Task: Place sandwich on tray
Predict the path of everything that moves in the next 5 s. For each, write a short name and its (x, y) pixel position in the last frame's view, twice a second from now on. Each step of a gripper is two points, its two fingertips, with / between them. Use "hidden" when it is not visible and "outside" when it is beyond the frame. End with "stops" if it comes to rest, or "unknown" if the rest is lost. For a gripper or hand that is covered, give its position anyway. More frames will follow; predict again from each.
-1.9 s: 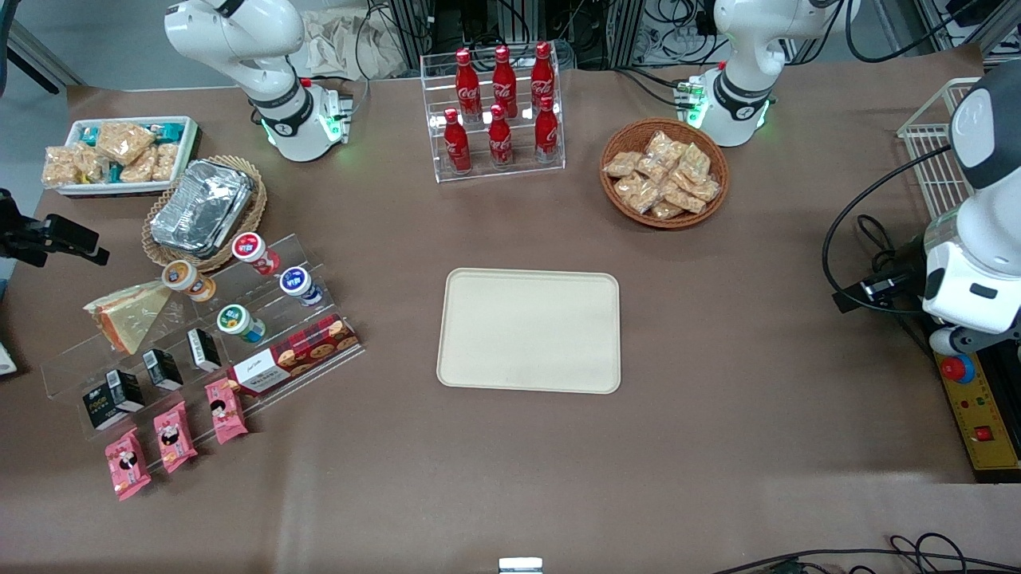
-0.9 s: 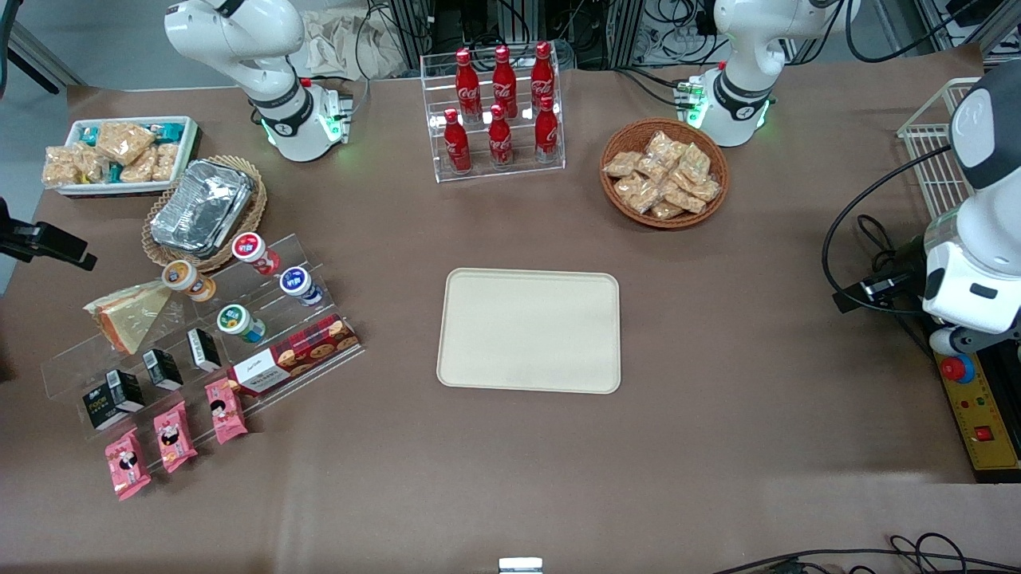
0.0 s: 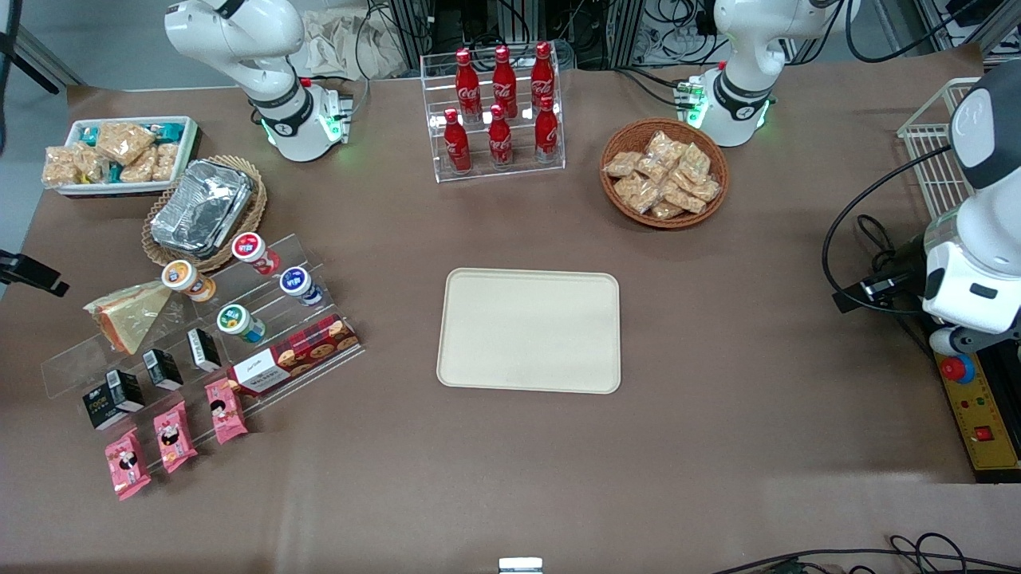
wrapped triangular sandwich: (129, 314) (129, 314) (129, 314) (129, 314) (129, 314) (129, 314) (129, 313) (80, 297) (66, 298) (135, 315) (226, 326)
gripper: (13, 279)/(62, 291) (56, 290)/(102, 299) (83, 297)/(127, 304) (95, 300)/(138, 307) (101, 304)/(139, 310) (110, 306)/(137, 310) (119, 308)/(128, 309) (70, 292)/(79, 293) (51, 292)/(59, 293) (99, 312)/(110, 311) (211, 321)/(222, 316)

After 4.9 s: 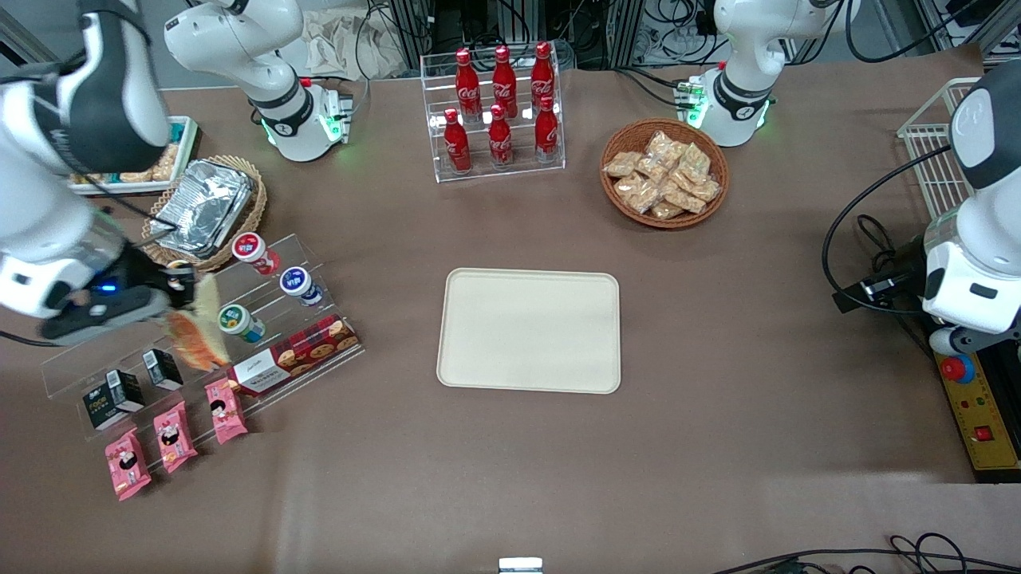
wrapped triangular sandwich: (196, 327) (325, 325) (438, 327) (501, 334) (535, 329) (539, 336) (533, 347) (528, 354) stops
gripper: (183, 320)/(194, 315) (313, 320)/(321, 314) (429, 316)/(434, 309) (490, 337)/(493, 329) (533, 328)/(534, 321) (539, 333)/(538, 326) (528, 352)/(526, 345) (527, 361)/(527, 345) (519, 380)/(523, 340) (481, 388)/(492, 343) (374, 386)/(405, 342)

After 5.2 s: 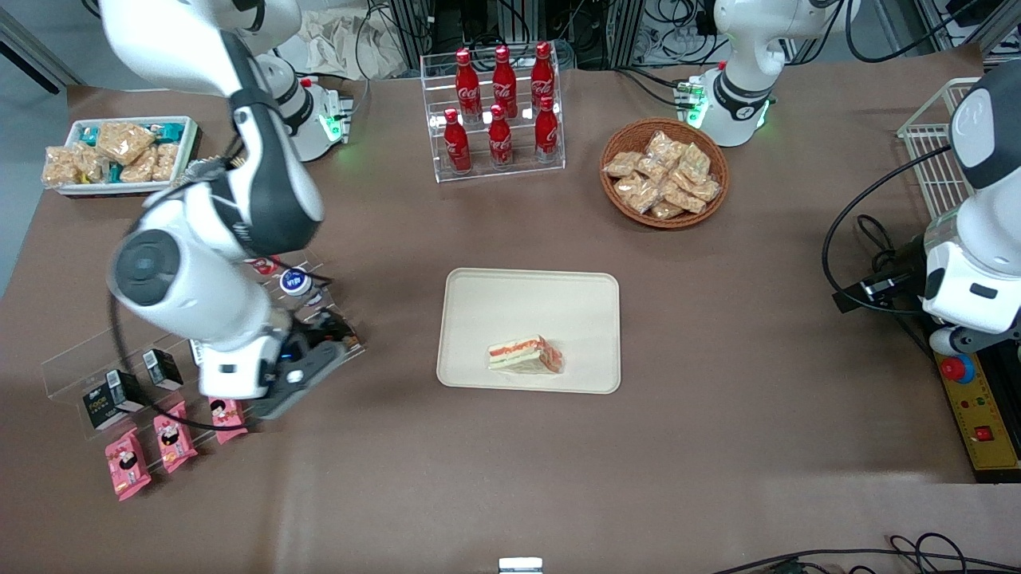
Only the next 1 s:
gripper: (301, 386)/(345, 349) (147, 377)/(202, 354) (61, 335)/(117, 320)

